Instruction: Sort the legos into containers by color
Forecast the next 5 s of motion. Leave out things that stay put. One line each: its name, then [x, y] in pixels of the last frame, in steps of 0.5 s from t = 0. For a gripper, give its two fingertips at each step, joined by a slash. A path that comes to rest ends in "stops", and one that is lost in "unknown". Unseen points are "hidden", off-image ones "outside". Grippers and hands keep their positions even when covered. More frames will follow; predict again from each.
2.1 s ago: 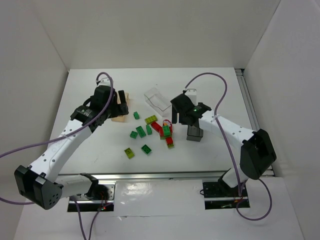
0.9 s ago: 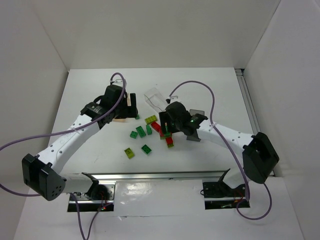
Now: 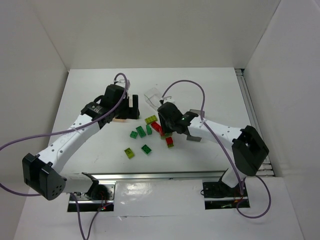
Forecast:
green square brick: [166, 130] [171, 115] [170, 119] [170, 120] [171, 120] [186, 118] [195, 120] [195, 123] [198, 122] [198, 122] hidden
lime, green and red brick stack: [166, 134] [166, 120] [164, 123] [161, 125] [159, 127] [155, 127] [155, 129] [157, 130] [156, 130] [156, 135] [158, 142]
red rectangular brick: [166, 130] [166, 117] [164, 121] [163, 121] [162, 120] [159, 119] [159, 121] [161, 123] [160, 124] [159, 129] [159, 134]
robot's left gripper: [121, 112]/[138, 113] [144, 123]/[156, 132] [151, 119]/[163, 130] [156, 121]/[164, 127] [156, 121]/[161, 124] [151, 119]/[156, 121] [153, 123]/[157, 125] [155, 124]/[159, 126] [154, 126]/[159, 127] [152, 126]/[161, 128] [134, 113]/[144, 113]
robot's right gripper: [163, 128]/[169, 127] [170, 113]/[175, 112] [166, 120]/[170, 119] [166, 120]/[169, 119] [167, 119]/[170, 119] [189, 111]/[194, 112] [195, 116]/[200, 118] [189, 115]/[202, 117] [188, 111]/[200, 113] [186, 114]/[199, 116] [168, 129]/[182, 127]

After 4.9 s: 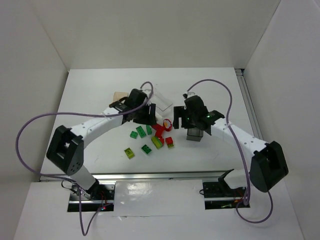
red rectangular brick: [159, 134] [159, 134] [158, 134] [157, 129] [157, 118] [158, 109] [159, 104] stops
red rounded flower brick: [167, 125] hidden hidden hidden [167, 125] [167, 125] [167, 125] hidden [164, 102] [158, 99] [158, 98]
robot's left gripper: [145, 121]/[155, 123] [115, 110]/[128, 106] [115, 114]/[128, 110] [115, 114]/[128, 110] [112, 113]/[124, 109] [112, 115]/[124, 111] stops
robot's right gripper: [174, 125]/[187, 123] [157, 135]/[172, 134] [151, 130]/[163, 131] [154, 128]/[160, 128] [151, 94]/[157, 95] [160, 108]/[170, 108] [163, 126]/[175, 124] [163, 124]/[171, 122] [162, 99]/[170, 99] [161, 101]/[170, 100] [163, 132]/[175, 129]

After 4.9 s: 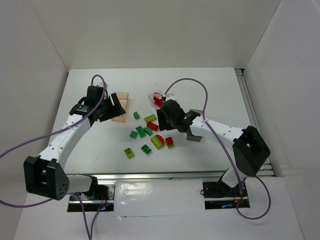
red rectangular brick: [153, 127] [153, 127] [154, 126] [157, 124] [163, 111] hidden [162, 109] stops
small red brick: [169, 140] [169, 140] [169, 140] [169, 140] [169, 140] [169, 140] [169, 140] [169, 141] [169, 133] [170, 124] [166, 119]
small lime brick: [170, 145] [170, 145] [170, 145] [170, 145] [170, 145] [170, 145] [170, 145] [170, 145] [169, 136] [169, 127] [164, 123]
robot's left gripper: [112, 116]/[124, 112] [112, 116]/[124, 112] [113, 117]/[125, 113] [112, 117]/[124, 113] [112, 117]/[124, 114] [112, 117]/[124, 114] [113, 117]/[125, 114] [114, 117]/[125, 114] [127, 116]/[138, 113] [150, 130]/[154, 130] [158, 129]/[158, 132]
robot's right gripper: [160, 125]/[170, 123] [158, 130]/[168, 127] [151, 129]/[161, 124] [154, 127]/[159, 124] [163, 106]/[169, 104] [164, 109]/[171, 107] [163, 137]/[175, 133] [164, 139]/[169, 137] [166, 131]/[171, 129] [168, 119]/[173, 119] [163, 114]/[167, 114]

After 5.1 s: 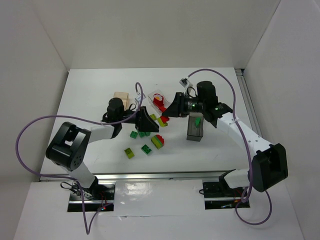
small red brick: [165, 119] [164, 121] [163, 123] [162, 124] [162, 125] [164, 124] [173, 114] [165, 104] [166, 107] stops
small lime brick: [162, 122] [162, 125] [162, 128] [161, 129] [161, 129] [161, 129] [153, 120] [141, 97] [125, 104] [117, 105] [121, 107]
robot's left gripper: [159, 127]/[159, 130] [161, 127]/[160, 127] [161, 128]/[160, 126] [161, 129]/[160, 128] [161, 129]/[160, 127] [161, 128]/[160, 126] [151, 126]/[151, 124] [138, 95]/[141, 95] [120, 103]/[125, 102] [112, 105]/[120, 103] [110, 116]/[125, 112]
robot's right gripper: [162, 114]/[165, 114] [162, 117]/[164, 117] [160, 118]/[163, 118] [160, 120]/[162, 120] [158, 121]/[162, 122] [160, 121]/[163, 121] [171, 109]/[175, 110] [162, 101]/[167, 101] [159, 103]/[171, 102] [167, 100]/[181, 100] [165, 113]/[179, 112]

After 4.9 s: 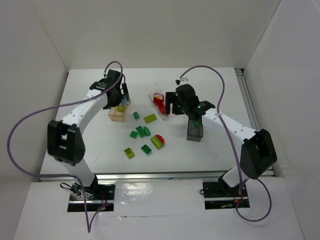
lime brick: [130, 153] [130, 153] [130, 153] [126, 143] [117, 111] [118, 113] hidden hidden hidden hidden [117, 114]
long lime brick: [150, 119] [150, 119] [150, 119] [150, 119] [150, 119] [150, 119] hidden hidden [146, 119] [144, 116] [129, 108]
robot's left gripper: [111, 107]/[126, 104] [113, 148]/[127, 142] [122, 153]/[132, 148] [120, 139]/[125, 137] [112, 108]/[116, 105] [120, 108]/[134, 104] [142, 120]/[156, 124] [143, 115]/[156, 118] [141, 117]/[153, 119] [144, 120]/[148, 120] [117, 100]/[121, 99]
robot's right gripper: [165, 109]/[179, 108] [164, 115]/[178, 113] [166, 114]/[180, 113] [167, 115]/[181, 114] [168, 116]/[182, 114] [170, 119]/[184, 118] stops

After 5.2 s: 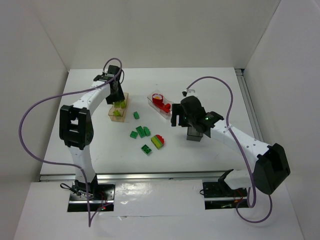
small green brick: [137, 116] [137, 116] [137, 116] [137, 116] hidden hidden [197, 128] hidden hidden hidden hidden
robot's left gripper: [113, 103]/[121, 101] [127, 109]/[137, 106] [115, 108]/[129, 103] [88, 120]/[101, 111] [90, 121]/[103, 112] [101, 123]/[115, 117] [105, 121]/[119, 115] [104, 121]/[118, 115] [104, 121]/[118, 115] [104, 121]/[118, 116] [115, 130]/[129, 126]
robot's right gripper: [172, 121]/[186, 120] [171, 121]/[185, 121] [149, 126]/[163, 122] [129, 116]/[141, 112] [146, 118]/[150, 116] [190, 109]/[194, 110] [187, 114]/[198, 115] [151, 132]/[164, 126] [143, 132]/[150, 128] [150, 127]/[154, 125] [190, 113]/[194, 114]

